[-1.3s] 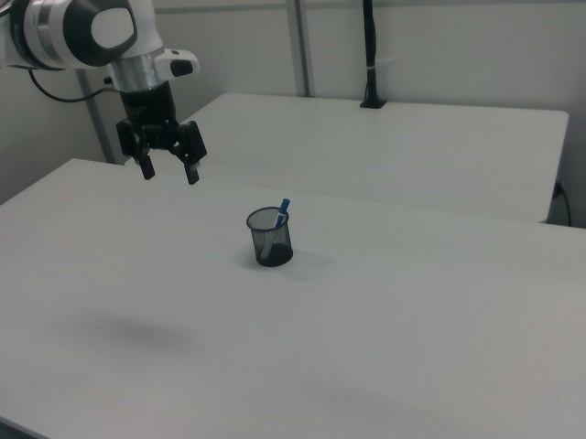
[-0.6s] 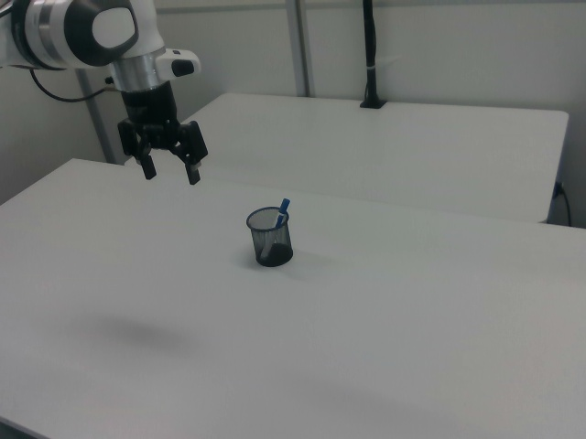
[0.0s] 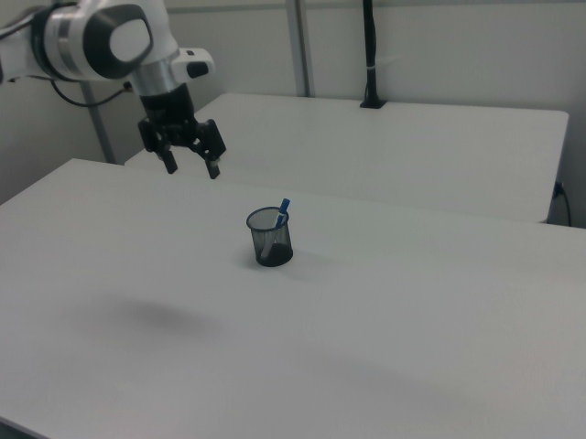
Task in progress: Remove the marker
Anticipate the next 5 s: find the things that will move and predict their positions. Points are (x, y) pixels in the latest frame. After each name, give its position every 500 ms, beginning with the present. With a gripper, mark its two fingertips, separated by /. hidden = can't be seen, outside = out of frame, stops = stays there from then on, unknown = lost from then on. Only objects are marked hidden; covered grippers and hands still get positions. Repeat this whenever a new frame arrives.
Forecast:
blue and white marker: (276, 228) (276, 228) (276, 228) (278, 229) (279, 230) (280, 211) (263, 204) (235, 214) (224, 229) (225, 248) (225, 262)
gripper: (215, 176)/(176, 172) (258, 185)/(225, 177) (294, 197)/(265, 186) (299, 212)/(277, 204) (292, 207)/(287, 206) (293, 188)/(288, 186) (281, 160)/(276, 159) (243, 177)/(238, 175) (231, 216)/(226, 214) (228, 229)/(217, 227) (221, 202)/(195, 197)

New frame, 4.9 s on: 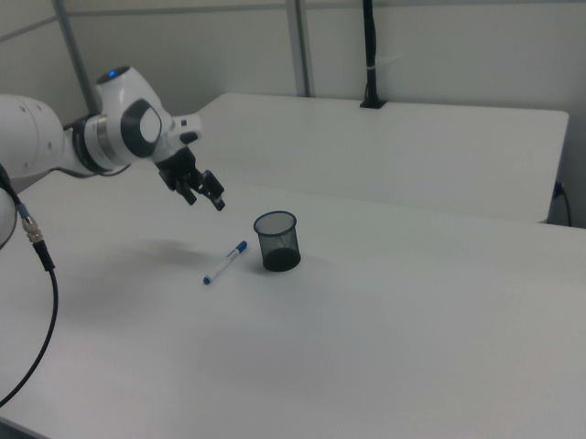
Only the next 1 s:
gripper: (222, 208)/(196, 203) (207, 189)/(179, 187) (195, 181)/(157, 175)

